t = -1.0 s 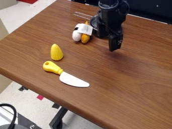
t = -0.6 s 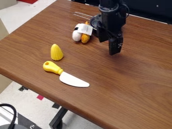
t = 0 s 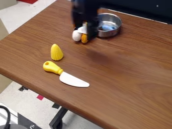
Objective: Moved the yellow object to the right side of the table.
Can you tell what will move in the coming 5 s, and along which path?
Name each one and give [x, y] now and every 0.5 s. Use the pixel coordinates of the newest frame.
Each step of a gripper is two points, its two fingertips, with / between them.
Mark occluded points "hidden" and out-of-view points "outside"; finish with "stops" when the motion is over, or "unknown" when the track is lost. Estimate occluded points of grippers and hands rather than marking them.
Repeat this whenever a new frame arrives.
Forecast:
yellow toy corn: [57, 53] [57, 53] [57, 53] [57, 53] [56, 52] [58, 50] [77, 44] [115, 45] [134, 54] [136, 56] [136, 57]
black robot gripper: [78, 27]/[92, 39] [53, 34]/[66, 45] [47, 38]/[59, 49] [48, 45]/[60, 56] [52, 50]/[62, 59] [55, 50]/[63, 57] [74, 44]/[84, 51] [109, 45]/[122, 52] [128, 53]/[141, 61] [127, 53]/[145, 63] [127, 54]/[146, 64]

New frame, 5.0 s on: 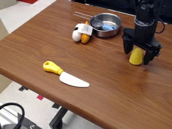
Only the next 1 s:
black robot gripper: [127, 54]/[146, 64] [116, 43]/[135, 52] [104, 32]/[123, 39]

